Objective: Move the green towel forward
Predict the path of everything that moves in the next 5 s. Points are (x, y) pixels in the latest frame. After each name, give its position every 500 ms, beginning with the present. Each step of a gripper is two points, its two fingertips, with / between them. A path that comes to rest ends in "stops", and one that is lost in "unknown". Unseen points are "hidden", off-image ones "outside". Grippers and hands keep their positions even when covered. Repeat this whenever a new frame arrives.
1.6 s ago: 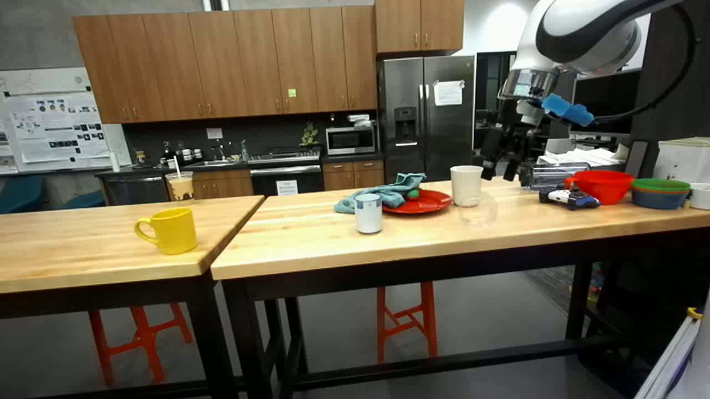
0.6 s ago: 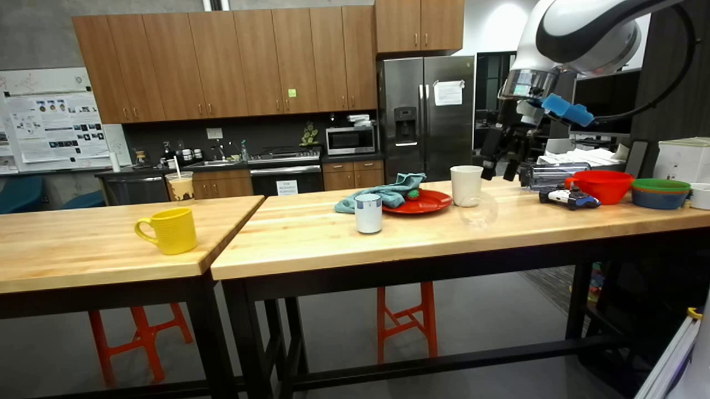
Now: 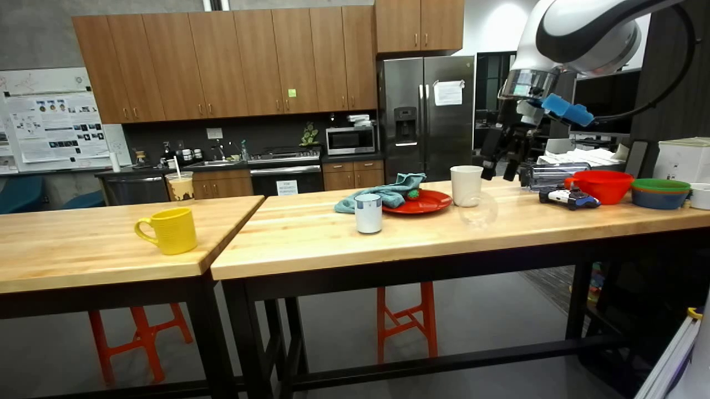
gripper: (504, 177)/(485, 177) (500, 175)/(481, 175) (458, 160)/(440, 161) (422, 158)/(407, 165) (409, 150)/(398, 160) (410, 145)/(404, 159) (408, 150)/(405, 167) (402, 142)/(404, 162) (419, 150)/(419, 170) (429, 153)/(429, 172) (428, 154)/(427, 174)

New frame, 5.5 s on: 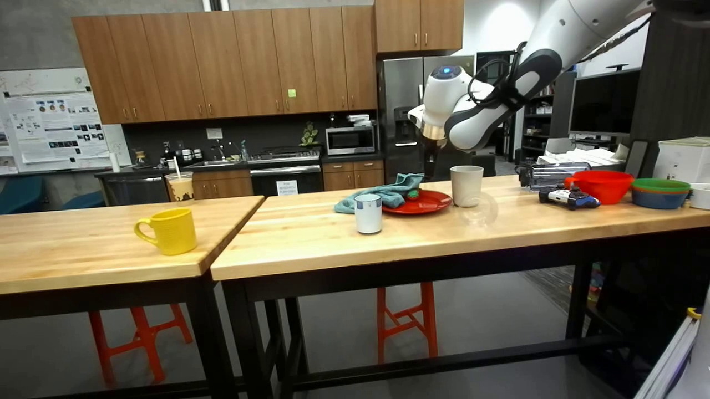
green towel: (380, 194) (380, 194) (380, 194) (380, 194) (379, 194) (378, 194) (378, 192) (379, 185) (377, 169) (382, 157) (393, 150)
gripper: (428, 155)/(427, 174) (425, 162)/(424, 181) (421, 159)/(422, 179) (421, 158)/(423, 178) (419, 164)/(422, 184) (413, 167)/(415, 180) (410, 168)/(410, 169) (400, 145)/(400, 146) (395, 116)/(395, 117) (394, 97)/(394, 98) (399, 82)/(398, 84)

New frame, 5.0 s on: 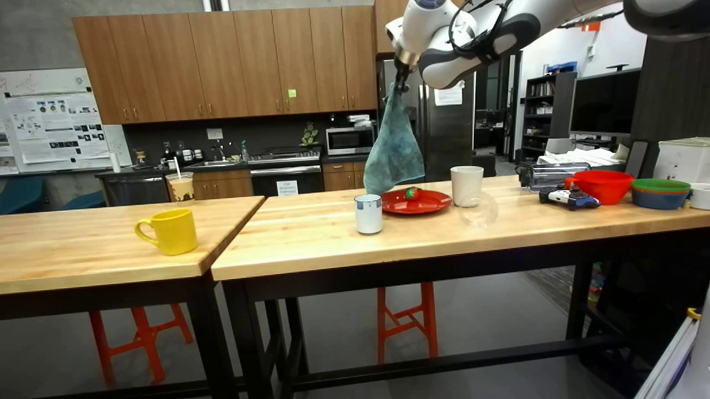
green towel: (393, 150) (396, 131) (400, 113) (407, 125) (416, 144) (426, 164) (435, 177) (444, 185) (451, 188) stops
clear plastic cup: (478, 209) (478, 209) (478, 209) (478, 209) (478, 209) (478, 209) (480, 209) (484, 209) (490, 209) stops
gripper: (399, 82)/(398, 84) (412, 59)/(412, 60) (407, 39)/(407, 41) (406, 47)/(406, 48) (421, 64)/(422, 65) (432, 85)/(433, 86) (449, 121)/(450, 122) (457, 129)/(457, 130) (462, 126)/(462, 127) (459, 128)/(462, 135) (439, 107)/(440, 125)

